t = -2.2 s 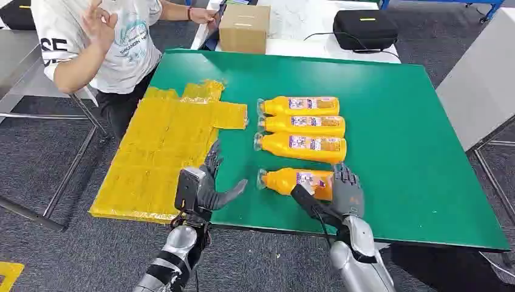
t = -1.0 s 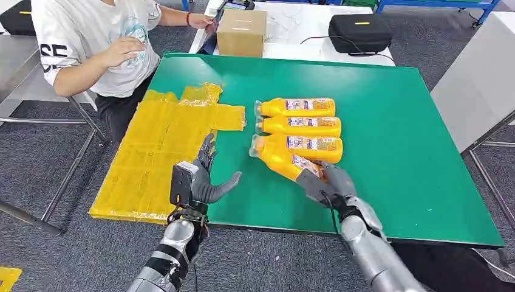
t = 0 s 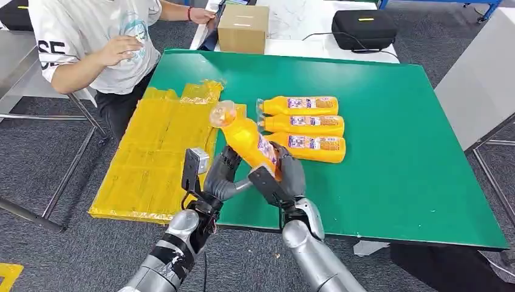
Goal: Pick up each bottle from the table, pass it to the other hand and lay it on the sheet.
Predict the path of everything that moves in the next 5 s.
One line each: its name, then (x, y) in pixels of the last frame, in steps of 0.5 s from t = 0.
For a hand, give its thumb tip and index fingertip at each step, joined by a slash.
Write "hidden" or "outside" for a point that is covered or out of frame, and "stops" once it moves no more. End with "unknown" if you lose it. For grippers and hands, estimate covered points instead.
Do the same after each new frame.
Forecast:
orange detergent bottle: (249, 144) (236, 147) (223, 149) (206, 146) (185, 134) (171, 140) (160, 156) (152, 168) (155, 166) (160, 163) (159, 166)
orange detergent bottle: (302, 147) (302, 147) (302, 147) (303, 150) (306, 157) (306, 166) (305, 177) (303, 186) stops
left robot hand: (252, 181)/(234, 145) (247, 174)/(223, 143) (242, 166)/(212, 141) (229, 158)/(197, 135) (203, 150)/(174, 122) (186, 156)/(166, 126) (174, 170)/(167, 142) (164, 182)/(169, 156) (165, 182)/(173, 155) (164, 183)/(178, 148) (167, 184)/(176, 146)
right robot hand: (262, 172)/(271, 143) (250, 175)/(257, 145) (237, 177)/(243, 147) (235, 177)/(247, 143) (248, 170)/(280, 129) (256, 168)/(295, 123) (262, 168)/(299, 122) (265, 170)/(301, 123) (263, 175)/(299, 132) stops
human hand on the left: (133, 54)/(142, 45) (138, 55)/(145, 53) (143, 57)/(148, 61) (175, 77)/(181, 86) (248, 126)/(260, 135) (277, 152)/(289, 165) (276, 163)/(283, 182) (262, 146)/(266, 168) (191, 50)/(197, 61) (121, 73)/(125, 79) (118, 83)/(120, 92)
human hand on the right: (216, 13)/(213, 20) (210, 9)/(209, 16) (205, 4)/(205, 11) (203, 5)/(204, 12) (209, 13)/(208, 20) (211, 17)/(209, 23) (211, 17)/(209, 24) (211, 18)/(210, 24) (212, 17)/(213, 24) stops

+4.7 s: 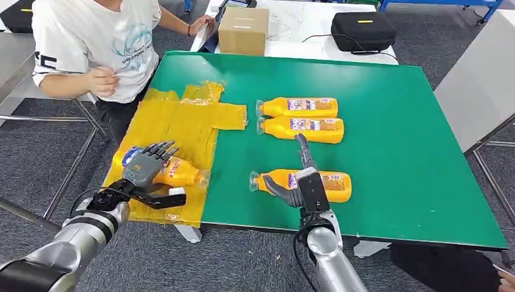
orange detergent bottle: (159, 167) (159, 167) (159, 168) (168, 101) (174, 87) stops
orange detergent bottle: (303, 184) (303, 184) (303, 184) (303, 184) (309, 186) (310, 182) (305, 174) (286, 163) (250, 146) (231, 140) (221, 145)
left robot hand: (165, 186)/(178, 148) (171, 181)/(173, 139) (181, 173)/(164, 122) (201, 164)/(179, 118) (211, 161)/(189, 117) (212, 163)/(192, 119) (212, 161)/(192, 117) (216, 157)/(193, 117) (237, 161)/(211, 127) (240, 172)/(214, 138) (235, 169)/(208, 142)
right robot hand: (264, 177)/(299, 135) (265, 174)/(301, 130) (268, 167)/(303, 123) (277, 182)/(304, 145) (292, 194)/(313, 162) (309, 194)/(326, 165) (312, 185)/(325, 165) (297, 179)/(308, 158) (264, 172)/(275, 145) (247, 169)/(256, 141) (234, 171)/(244, 145)
human hand on the left: (113, 72)/(118, 80) (124, 100)/(122, 109) (138, 142)/(126, 153) (139, 88)/(135, 99) (149, 75)/(145, 87) (136, 112)/(130, 128) (131, 121)/(124, 141) stops

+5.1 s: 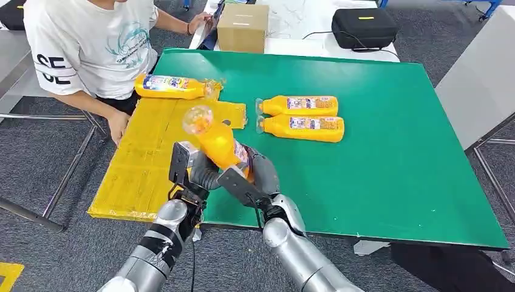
orange detergent bottle: (220, 146) (213, 147) (195, 140) (169, 136) (154, 150) (151, 158) (155, 162) stops
orange detergent bottle: (302, 128) (302, 128) (302, 128) (302, 128) (302, 128) (302, 128) (302, 128) (302, 128) (302, 128) (306, 137) (297, 180)
left robot hand: (234, 168)/(206, 142) (234, 164)/(198, 142) (213, 153)/(180, 133) (176, 153)/(170, 119) (162, 165)/(166, 135) (156, 173)/(169, 147) (160, 179)/(175, 151) (164, 182)/(180, 149) (167, 185)/(185, 146) (183, 182)/(177, 134) (190, 170)/(173, 119)
right robot hand: (231, 172)/(242, 146) (226, 178)/(244, 139) (234, 179)/(258, 133) (247, 163)/(282, 120) (249, 162)/(282, 118) (246, 164)/(278, 118) (244, 165)/(275, 119) (244, 167)/(275, 122) (245, 169)/(275, 124) (250, 168)/(281, 123) (257, 168)/(288, 126)
human hand on the left: (130, 119)/(123, 140) (130, 119)/(123, 140) (130, 119)/(123, 140) (130, 119)/(123, 139) (130, 119)/(122, 138) (130, 119)/(122, 138) (136, 107)/(129, 124) (151, 75)/(147, 89) (165, 43)/(164, 53) (255, 118)/(261, 128) (260, 161)/(262, 179)

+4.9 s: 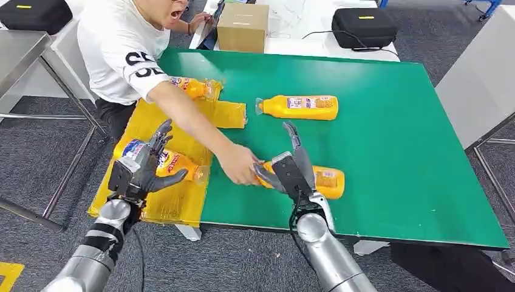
orange detergent bottle: (159, 161) (159, 161) (159, 161) (159, 161) (160, 160) (161, 158) (165, 116) (167, 105) stops
orange detergent bottle: (298, 178) (292, 185) (295, 181) (303, 179) (308, 176) (285, 164) (265, 152) (249, 148) (233, 146) (217, 144) (193, 131)
left robot hand: (187, 171)/(171, 119) (203, 164)/(183, 119) (215, 165)/(196, 123) (216, 167)/(197, 124) (217, 167)/(200, 124) (217, 161)/(197, 120) (225, 161)/(206, 119) (226, 162)/(205, 122) (226, 163)/(202, 127) (225, 164)/(198, 132) (206, 148)/(177, 116)
right robot hand: (254, 165)/(286, 123) (269, 177)/(296, 137) (281, 188)/(301, 161) (292, 189)/(309, 159) (301, 186)/(313, 159) (287, 175)/(296, 155) (269, 171)/(279, 146) (253, 173)/(264, 143) (237, 175)/(251, 142) (220, 177)/(238, 141) (221, 170)/(248, 125)
human hand on the left: (261, 162)/(262, 179) (258, 159)/(261, 177) (158, 48)/(164, 53) (141, 93)/(142, 102) (138, 124)/(133, 136) (141, 136)/(135, 150) (139, 103)/(136, 119) (135, 104)/(132, 120) (132, 117)/(127, 132) (128, 130)/(122, 144) (127, 132)/(121, 146)

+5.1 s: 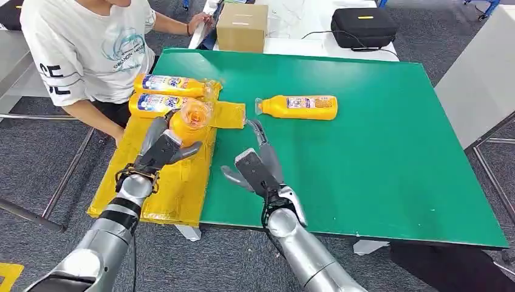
orange detergent bottle: (188, 128) (167, 140) (156, 166) (161, 165) (166, 159) (163, 163) stops
orange detergent bottle: (299, 106) (299, 106) (301, 111) (308, 141) (300, 194) (300, 194) (300, 194) (300, 194) (300, 194) (300, 192) (306, 185)
left robot hand: (201, 144)/(171, 112) (175, 156)/(179, 123) (164, 179)/(179, 155) (168, 183)/(186, 154) (169, 186)/(190, 152) (168, 186)/(187, 152) (166, 185)/(169, 144) (171, 176)/(153, 129) (183, 164)/(160, 121) (186, 167)/(164, 124) (185, 169)/(163, 125)
right robot hand: (222, 168)/(251, 121) (233, 165)/(263, 118) (239, 173)/(269, 128) (237, 174)/(266, 129) (237, 174)/(265, 128) (237, 175)/(265, 129) (241, 176)/(269, 131) (248, 181)/(276, 140) (259, 194)/(285, 159) (276, 200)/(297, 166) (299, 198)/(315, 166)
human hand on the left: (127, 132)/(121, 146) (129, 113)/(125, 131) (215, 60)/(214, 72) (279, 133)/(278, 146) (251, 153)/(253, 171) (179, 59)/(182, 71) (106, 12)/(105, 15) (97, 21)/(90, 9) (99, 32)/(92, 22) (101, 35)/(95, 24) (109, 59)/(109, 59)

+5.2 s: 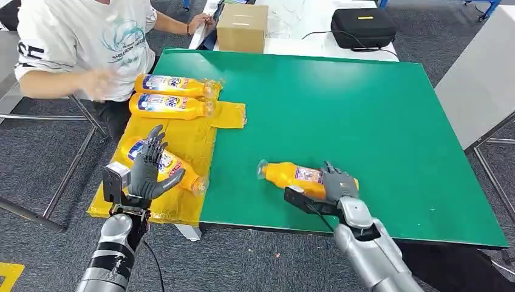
orange detergent bottle: (162, 165) (161, 144) (160, 123) stops
orange detergent bottle: (310, 181) (284, 161) (259, 140) (227, 140) (211, 147) (208, 145) (194, 136) (185, 144) (163, 167) (157, 170) (155, 167)
left robot hand: (183, 169)/(162, 125) (196, 168)/(175, 124) (208, 166)/(188, 123) (223, 178)/(204, 140) (222, 180)/(199, 152) (223, 172)/(194, 148) (214, 158)/(180, 140) (192, 165)/(175, 135) (158, 179)/(166, 152) (152, 182)/(166, 154) (154, 182)/(169, 151)
right robot hand: (309, 195)/(324, 165) (290, 180)/(303, 152) (271, 165)/(282, 140) (243, 169)/(253, 142) (225, 177)/(236, 149) (215, 186)/(231, 154) (219, 186)/(235, 154) (247, 170)/(279, 131) (261, 160)/(297, 118) (259, 158)/(293, 114) (253, 158)/(285, 112)
human hand on the left: (114, 74)/(117, 81) (123, 90)/(126, 100) (132, 106)/(135, 119) (115, 106)/(115, 115) (118, 113)/(116, 124) (126, 118)/(123, 131) stops

